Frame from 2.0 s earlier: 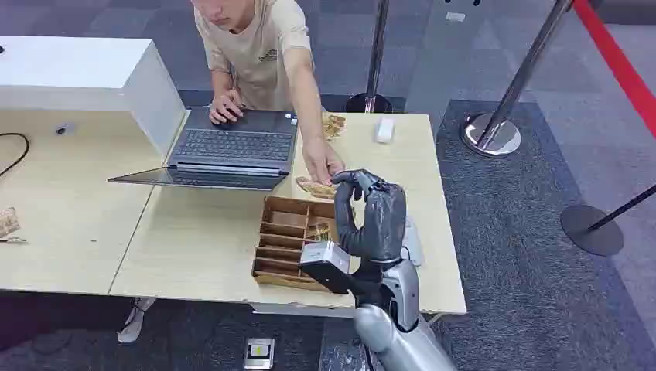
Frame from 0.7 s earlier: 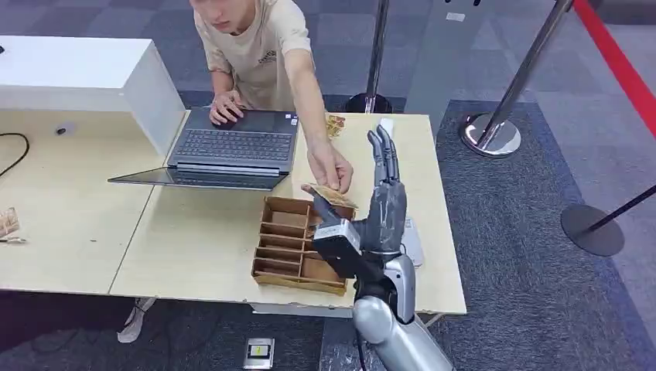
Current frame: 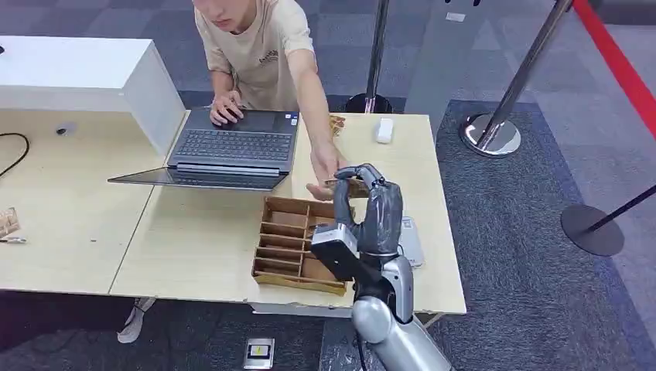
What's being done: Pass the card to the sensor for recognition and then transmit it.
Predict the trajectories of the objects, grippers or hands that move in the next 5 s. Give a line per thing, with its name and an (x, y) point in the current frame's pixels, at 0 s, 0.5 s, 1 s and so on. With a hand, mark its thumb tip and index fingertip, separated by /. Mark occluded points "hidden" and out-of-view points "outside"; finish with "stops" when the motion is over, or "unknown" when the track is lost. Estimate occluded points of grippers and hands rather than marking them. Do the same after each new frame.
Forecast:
yellow printed card: (347, 188) (345, 192) (399, 187) (420, 226) (415, 246) (417, 228) hidden hidden hidden hidden (342, 134)
yellow printed card: (332, 125) (332, 125) (330, 130) (323, 138) stops
robot hand: (341, 181)/(335, 175) (341, 182)/(334, 176) (393, 180)/(387, 172) (410, 222)/(408, 215) (406, 242)/(402, 235) (407, 221)/(402, 214) (391, 187)/(386, 179) (364, 149)/(357, 138) (336, 111)/(329, 97) (347, 112)/(339, 97) (340, 113)/(329, 89)
human hand on the left: (244, 105)/(243, 116) (249, 107)/(247, 118) (252, 107)/(250, 118) (252, 109)/(251, 120) (248, 109)/(248, 121) (237, 113)/(232, 126) (235, 114)/(229, 128) (240, 113)/(236, 127) (245, 112)/(244, 126) stops
human hand on the right: (309, 187)/(329, 196) (293, 142)/(290, 153) (315, 126)/(324, 137) (311, 137)/(315, 146) (311, 137)/(315, 145) (312, 137)/(315, 145) (309, 128)/(316, 138) (304, 113)/(316, 127) (299, 97)/(316, 116) (312, 100)/(325, 120) (330, 127)/(341, 137)

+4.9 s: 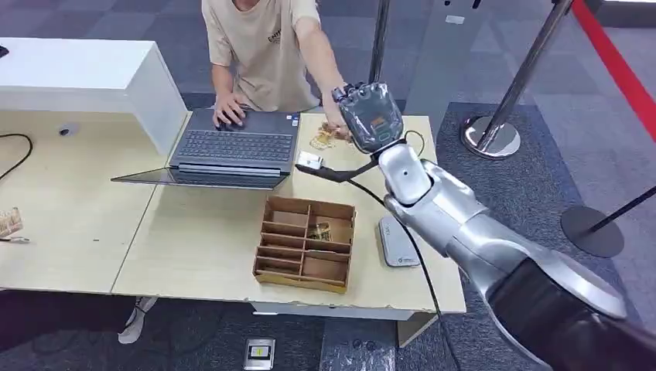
yellow printed card: (344, 131) (330, 145) (326, 148) (324, 150) stops
robot hand: (342, 111)/(333, 93) (329, 123)/(312, 72) (315, 160)/(321, 107) (306, 217)/(327, 155) (308, 241)/(329, 176) (309, 249)/(327, 185) (309, 264)/(325, 201) (309, 273)/(326, 212) (315, 261)/(323, 219) (321, 245)/(320, 225) (329, 200)/(321, 195)
human hand on the right: (330, 127)/(341, 136) (330, 124)/(341, 140) (333, 129)/(346, 148) (319, 127)/(333, 147) (315, 138)/(323, 150) (321, 139)/(325, 148) stops

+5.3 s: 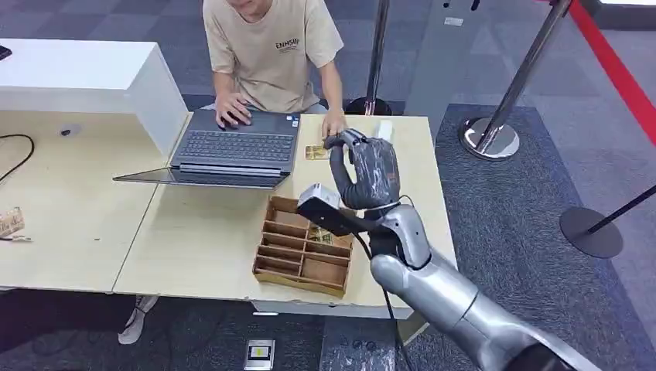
yellow printed card: (320, 153) (320, 153) (316, 146) (316, 197) (317, 235) (318, 239) stops
yellow printed card: hidden hidden hidden (334, 126) (332, 130) (329, 138) (327, 145) stops
robot hand: (335, 148)/(325, 143) (323, 125)/(343, 65) (331, 160)/(370, 101) (350, 187)/(385, 127) (352, 211)/(383, 149) (345, 228)/(373, 170) (338, 246)/(362, 191) (334, 252)/(354, 198) (323, 251)/(335, 209) (315, 253)/(326, 213) (311, 257)/(321, 219)
human hand on the right: (324, 136)/(330, 148) (321, 134)/(327, 148) (318, 138)/(324, 146) (310, 185)/(321, 193) (306, 202)/(319, 211) (312, 177)/(322, 188) (317, 152)/(325, 165) (325, 145)/(330, 158) stops

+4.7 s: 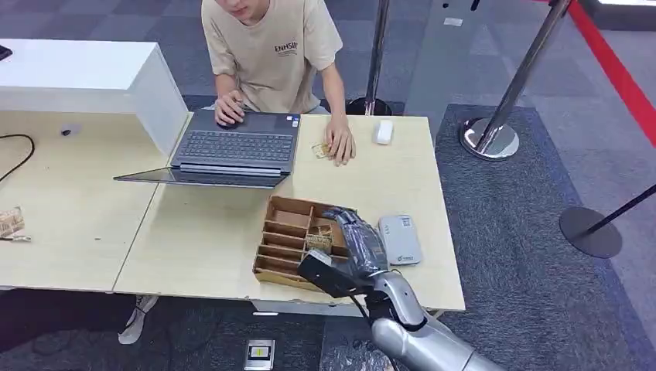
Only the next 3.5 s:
yellow printed card: (319, 244) (319, 244) (321, 244) (322, 249) (325, 179) (328, 110) (325, 99) (320, 122)
robot hand: (313, 254)/(324, 214) (311, 259)/(319, 222) (310, 262)/(319, 231) (324, 249)/(322, 240) (329, 177)/(327, 167) (335, 105)/(332, 95) (328, 96)/(331, 75) (315, 123)/(327, 87)
human hand on the right: (327, 143)/(331, 158) (328, 143)/(331, 158) (328, 143)/(331, 158) (328, 143)/(331, 158) (319, 143)/(326, 154) (309, 143)/(322, 151) (313, 135)/(326, 145) (324, 123)/(334, 138)

